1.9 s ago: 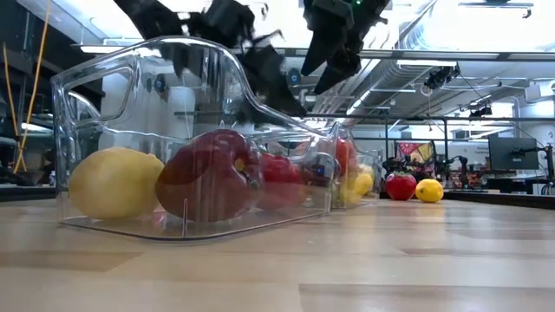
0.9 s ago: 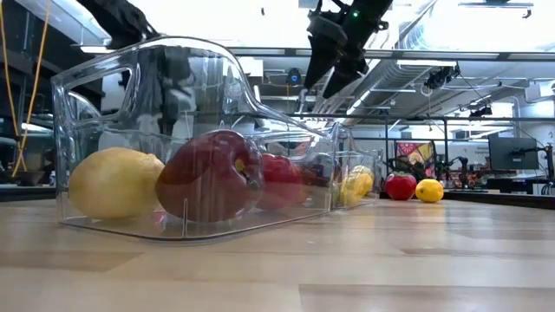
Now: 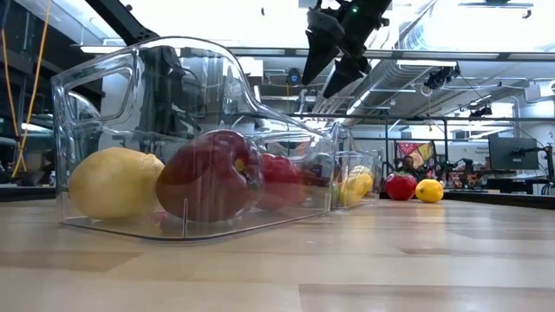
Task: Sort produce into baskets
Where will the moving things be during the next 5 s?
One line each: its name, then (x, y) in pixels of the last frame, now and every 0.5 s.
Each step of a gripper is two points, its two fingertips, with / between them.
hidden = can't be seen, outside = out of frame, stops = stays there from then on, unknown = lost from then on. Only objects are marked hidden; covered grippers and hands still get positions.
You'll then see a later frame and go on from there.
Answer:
red strawberry: hidden hidden hidden hidden hidden hidden hidden (205, 68) (228, 7) hidden hidden
dark red apple: (210, 177) (210, 177) (210, 177) (210, 177) (210, 177) (210, 177) (210, 177) (210, 177) (210, 177) (191, 175) (192, 175)
robot's left gripper: (135, 180)/(155, 184) (149, 170)/(166, 172) (147, 178)/(170, 179) (157, 177)/(181, 179) (145, 187)/(171, 190) (149, 193)/(174, 196) (159, 185)/(175, 187) (209, 91)/(222, 70) (241, 34)/outside (247, 63)/(254, 7) (136, 104)/(145, 58)
robot's right gripper: (305, 85)/(326, 97) (305, 84)/(325, 97) (305, 84)/(325, 97) (305, 84)/(325, 97) (305, 84)/(325, 97) (305, 84)/(325, 97) (305, 84)/(325, 97) (340, 104)/(355, 108) (332, 100)/(349, 106) (330, 99)/(347, 106) (324, 96)/(342, 104)

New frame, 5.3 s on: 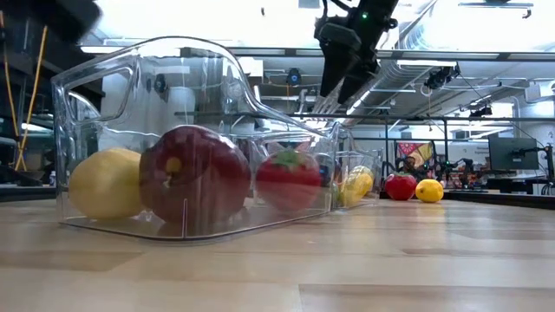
green cucumber: hidden hidden hidden hidden hidden hidden hidden (154, 2) (249, 36) (322, 77) (339, 109)
dark red apple: (194, 175) (195, 175) (196, 175) (200, 175) (207, 176) stops
red tomato: (288, 180) (287, 181) (286, 182) (292, 182) (303, 182) (299, 182) (293, 182) stops
pale yellow lemon: (112, 183) (112, 183) (112, 183) (116, 183) (124, 184) stops
robot's left gripper: outside outside outside outside outside outside outside outside (246, 47)/(253, 31) (306, 91)/(312, 75) (314, 92)/(325, 75)
robot's right gripper: (324, 96)/(340, 103) (314, 91)/(331, 99) (314, 90)/(331, 100) (314, 91)/(332, 100) (314, 91)/(332, 100) (315, 91)/(333, 100) (315, 91)/(332, 100) (322, 95)/(337, 102) (385, 55)/(397, 67) (422, 28)/(441, 44) (420, 28)/(440, 41)

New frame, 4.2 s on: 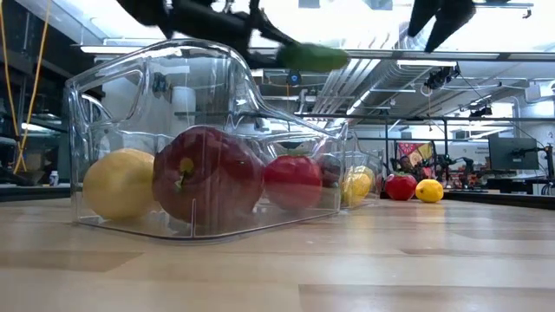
green cucumber: (312, 58) (329, 90) (345, 122) (362, 153) stops
robot's left gripper: (288, 64)/(294, 49) (310, 100)/(318, 84) (309, 89)/(320, 72) (223, 108)/(236, 112) (145, 149)/(163, 155) (155, 135)/(169, 140) (147, 144)/(160, 151) (144, 143)/(160, 151) (117, 152)/(135, 163) (123, 158)/(138, 169) (118, 167)/(134, 175)
robot's right gripper: (410, 40)/(426, 54) (421, 28)/(440, 42) (420, 28)/(440, 41) (418, 28)/(438, 40) (416, 29)/(435, 38) (414, 28)/(436, 38) (396, 30)/(426, 38) (342, 75)/(366, 78) (335, 113)/(351, 113) (312, 102)/(331, 111) (301, 96)/(326, 109)

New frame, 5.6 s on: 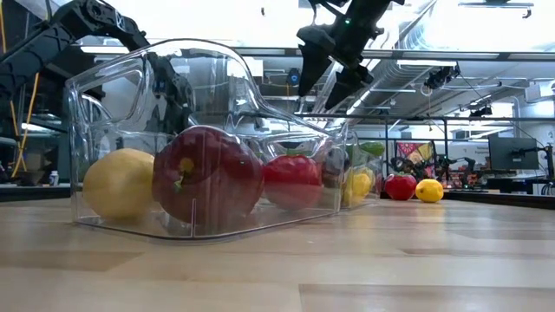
robot's left gripper: (118, 174)/(136, 181) (143, 180)/(159, 181) (190, 190)/(202, 189) (195, 146)/(203, 145) (163, 125)/(184, 127) (163, 148)/(190, 146) (157, 149)/(189, 148) (144, 180)/(180, 179) (156, 176)/(192, 175) (168, 183)/(203, 179) (165, 194)/(197, 197)
robot's right gripper: (301, 96)/(327, 109) (319, 106)/(340, 114) (348, 118)/(365, 119) (360, 123)/(371, 119) (354, 124)/(367, 123) (349, 122)/(362, 124) (347, 121)/(361, 124) (338, 117)/(353, 123) (335, 116)/(352, 123) stops

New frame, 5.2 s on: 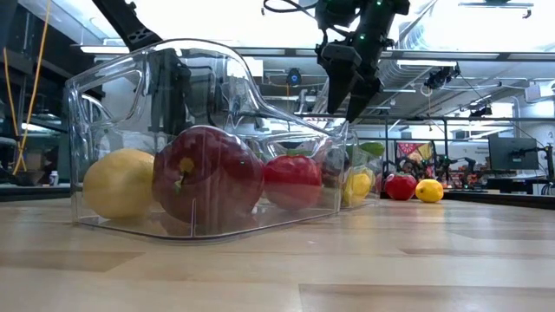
red tomato with green leaves: hidden hidden (194, 104) (204, 70) (226, 34) (255, 31) (206, 62) (157, 93) (147, 111) (163, 120) (166, 121)
red tomato: (292, 182) (292, 182) (292, 182) (292, 182) (292, 182) (292, 182) (289, 181) (285, 179) (289, 179) (298, 179) (304, 179)
robot's left gripper: (166, 198)/(194, 204) (165, 199)/(191, 205) (187, 157)/(207, 159) (218, 83)/(235, 61) (251, 55)/(264, 20) (278, 56)/(293, 18) (287, 36)/outside (294, 35)/outside (296, 54)/outside (290, 64)/(309, 24) (280, 43)/(294, 11)
robot's right gripper: (331, 113)/(348, 122) (329, 113)/(347, 122) (330, 113)/(347, 122) (372, 125)/(380, 127) (409, 120)/(409, 122) (465, 126)/(477, 138) (439, 110)/(450, 141) (393, 24)/(400, 81) (373, 15)/(385, 68) (376, 89)/(404, 119) (405, 156)/(445, 169)

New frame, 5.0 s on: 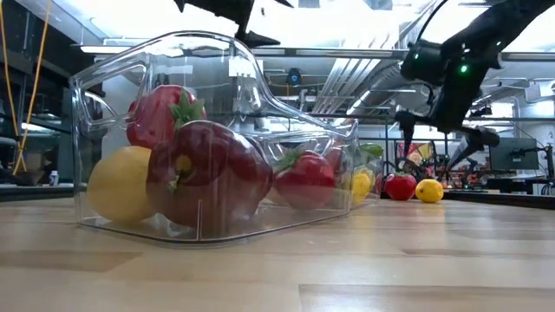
bright yellow lemon: (429, 191) (435, 191) (441, 191) (447, 192) (404, 152) (345, 65) (321, 32) (307, 15) (296, 57) (287, 139) (300, 187)
red tomato: (304, 179) (306, 179) (308, 179) (310, 179) (306, 179) (308, 179) (308, 179) (307, 179) (308, 180) (310, 180) (293, 178)
robot's left gripper: (280, 43)/(294, 11) (241, 81)/(254, 60) (230, 84)/(244, 64) (236, 82)/(249, 61) (239, 86)/(251, 67) (234, 110)/(251, 93) (262, 74)/(268, 41) (233, 36)/outside (220, 32)/outside (222, 28)/outside (216, 49)/(228, 17)
robot's right gripper: (405, 156)/(445, 169) (416, 176)/(458, 187) (423, 194)/(466, 203) (432, 202)/(464, 204) (399, 173)/(416, 175) (325, 56)/(331, 78) (310, 3)/(313, 34) outside/(302, 21) (267, 29)/(282, 61) (260, 28)/(284, 94) outside/(306, 45)

